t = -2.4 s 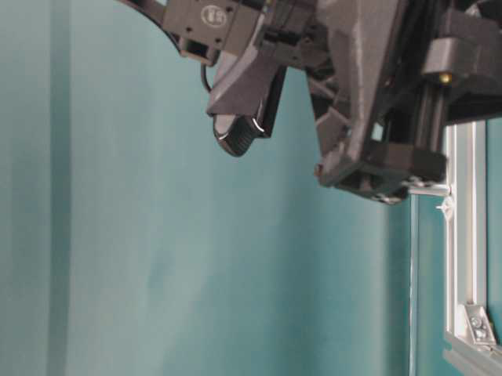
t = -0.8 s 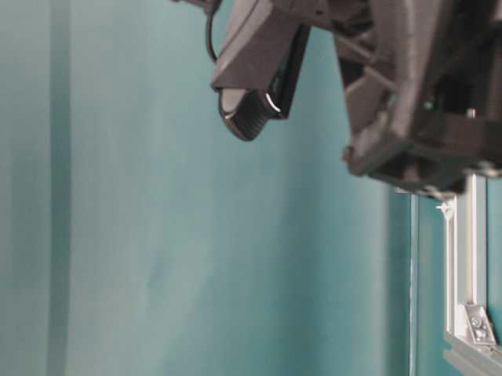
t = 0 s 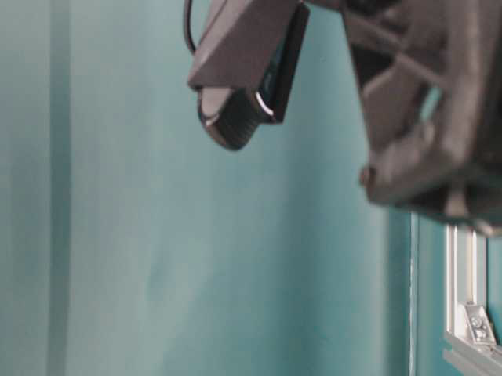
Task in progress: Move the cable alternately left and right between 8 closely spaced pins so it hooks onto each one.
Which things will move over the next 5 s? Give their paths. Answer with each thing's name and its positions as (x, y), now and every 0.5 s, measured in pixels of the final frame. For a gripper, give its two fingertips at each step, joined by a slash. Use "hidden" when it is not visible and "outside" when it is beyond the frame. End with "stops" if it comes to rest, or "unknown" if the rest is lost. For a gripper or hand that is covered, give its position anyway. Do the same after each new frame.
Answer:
right gripper: outside outside outside outside outside outside outside (500, 262)/(500, 233) (500, 294)/(500, 265) (500, 351)/(500, 324) outside

